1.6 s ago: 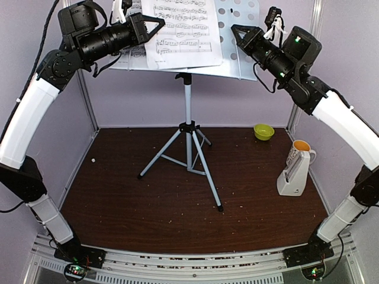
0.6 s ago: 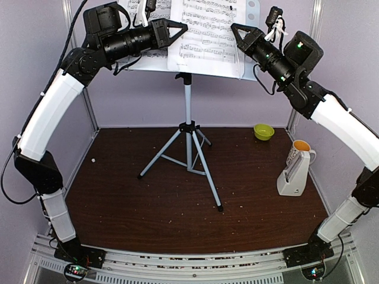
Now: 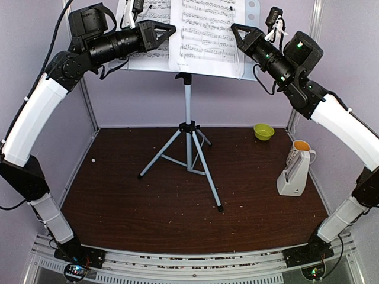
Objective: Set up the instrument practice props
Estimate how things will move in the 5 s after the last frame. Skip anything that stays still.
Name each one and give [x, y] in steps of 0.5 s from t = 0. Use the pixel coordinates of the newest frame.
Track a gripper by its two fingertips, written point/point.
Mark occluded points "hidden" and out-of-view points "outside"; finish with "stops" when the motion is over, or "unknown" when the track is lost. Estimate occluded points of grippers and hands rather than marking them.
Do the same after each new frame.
sheet music page: [207, 35] [213, 36] [220, 37] stops
robot's left gripper: [173, 30]/[175, 30] [179, 34]/[179, 34] [188, 41]/[188, 41] [185, 35]/[185, 35] [188, 34]/[188, 34] [183, 34]/[190, 34] [151, 18]/[162, 17] [138, 61]/[152, 66] [140, 108]/[152, 118] [148, 144]/[161, 152] [151, 144]/[164, 151]
robot's right gripper: [233, 27]/[233, 27] [233, 26]/[233, 27] [233, 26]/[233, 27] [229, 26]/[233, 30] [229, 25]/[234, 30] [235, 21]/[242, 27] [250, 11]/[261, 21] [255, 50]/[269, 55] [261, 107]/[278, 107] [288, 131]/[310, 137] [300, 142]/[320, 156]

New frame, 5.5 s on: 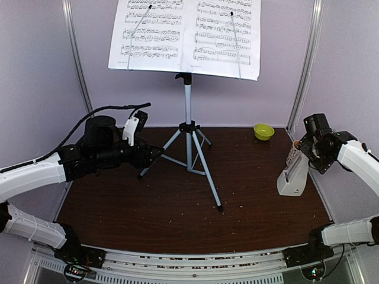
white metronome: [294, 176] [294, 176] [293, 176] [285, 177] [269, 180] [268, 180] [268, 180] [268, 180] [268, 180] [267, 177] [250, 171]
clear plastic metronome cover: [293, 168] [293, 168] [291, 168] [283, 169] [268, 172] [267, 172] [267, 172] [267, 172] [268, 172] [269, 171] [257, 167]
robot's left gripper: [150, 144]/[163, 150] [150, 143]/[163, 150] [149, 143]/[162, 150] [150, 143]/[163, 150] [151, 142]/[164, 149] [151, 142]/[164, 149] [151, 142]/[164, 149] [149, 139]/[162, 147] [148, 139]/[161, 146] [149, 142]/[163, 151] [179, 169]/[187, 185]
robot's right gripper: [304, 146]/[321, 164] [302, 149]/[315, 166] [298, 152]/[310, 163] [287, 151]/[299, 158] [268, 155]/[280, 156] [260, 152]/[280, 151] [270, 152]/[290, 163] [265, 155]/[285, 167] [270, 159]/[284, 168] [272, 154]/[285, 160] [255, 152]/[267, 152]

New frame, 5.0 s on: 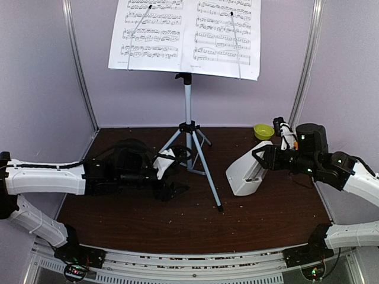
white metronome: [249, 170] [234, 177] [230, 180] [230, 179] [230, 177] [229, 177] [229, 177] stops
clear plastic metronome cover: [256, 167] [247, 172] [245, 176] [244, 175] [243, 173] [242, 173] [242, 173] stops
robot's left gripper: [180, 171]/[188, 187] [191, 178]/[199, 203] [197, 179]/[206, 206] [199, 178]/[210, 204] [202, 175]/[214, 200] [204, 175]/[214, 198] [204, 176]/[214, 198] [203, 179]/[211, 198] [203, 179]/[211, 198] [202, 179]/[209, 197] [200, 178]/[208, 198]
robot's right gripper: [253, 152]/[265, 152] [239, 159]/[246, 155] [238, 162]/[242, 155] [237, 160]/[242, 154] [237, 158]/[242, 153] stops

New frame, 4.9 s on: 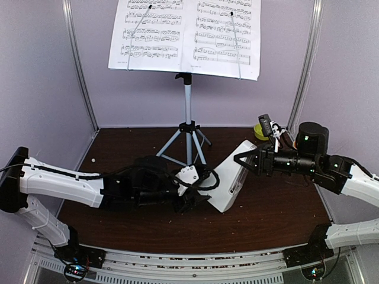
white metronome: [228, 177] [217, 182] [189, 190] [180, 189] [180, 192] [180, 193] [180, 194] [179, 195] [176, 191] [168, 180] [166, 168]
clear plastic metronome cover: [241, 173] [228, 178] [194, 185] [179, 183] hidden hidden [178, 190] [177, 190] [176, 190] hidden hidden
robot's left gripper: [201, 180]/[208, 197] [166, 160]/[183, 182] [139, 157]/[160, 169] [134, 161]/[154, 170] [133, 162]/[154, 171] [144, 168]/[165, 181] [164, 169]/[189, 176] [168, 176]/[191, 180] [166, 178]/[182, 182] [166, 159]/[183, 171] [163, 144]/[181, 157]
robot's right gripper: [235, 158]/[241, 153] [221, 166]/[231, 163] [182, 167]/[198, 166] [175, 166]/[192, 167] [167, 167]/[194, 171] [180, 148]/[210, 155] [218, 149]/[239, 153] [223, 154]/[242, 156] [215, 164]/[232, 163] [206, 177]/[216, 172] [185, 182]/[194, 175]

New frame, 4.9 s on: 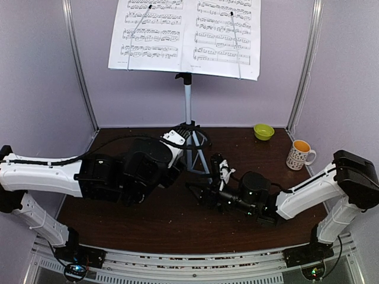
white metronome: [166, 168] [165, 168] [166, 168] [166, 168] [169, 170] [172, 170] [175, 175] [178, 185] [183, 194] [190, 197] [190, 199]
robot's left gripper: [164, 144]/[181, 157] [164, 145]/[181, 159] [161, 143]/[179, 157] [163, 145]/[180, 159] [164, 147]/[182, 160] [165, 147]/[183, 160] [168, 152]/[185, 164] [175, 165]/[190, 175] [181, 174]/[194, 183] [188, 176]/[200, 186] [183, 169]/[201, 187]
robot's right gripper: [187, 183]/[195, 176] [177, 175]/[185, 170] [179, 176]/[185, 173] [182, 174]/[183, 174] [185, 175]/[186, 175] [189, 173]/[189, 173] [197, 176]/[201, 175] [207, 188]/[216, 183] [209, 188]/[224, 180] [212, 185]/[228, 179] [210, 177]/[226, 172]

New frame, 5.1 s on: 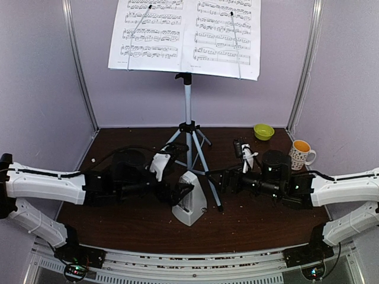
clear plastic metronome cover: [184, 195] [184, 195] [184, 194] [185, 192] [184, 190] [184, 190] [184, 190] [184, 190] [178, 189] [155, 186] [124, 189]
robot's left gripper: [175, 169]/[193, 187] [173, 174]/[191, 191] [181, 177]/[194, 189] [189, 176]/[196, 189] [185, 169]/[194, 187] [181, 170]/[189, 183] [183, 171]/[190, 182] [182, 173]/[188, 181] [177, 175]/[182, 184] [150, 167]/[157, 174] [120, 173]/[128, 175]
robot's right gripper: [207, 173]/[224, 169] [195, 168]/[212, 164] [197, 168]/[214, 164] [196, 169]/[213, 165] [195, 171]/[211, 168] [193, 171]/[208, 170] [191, 172]/[206, 171] stops

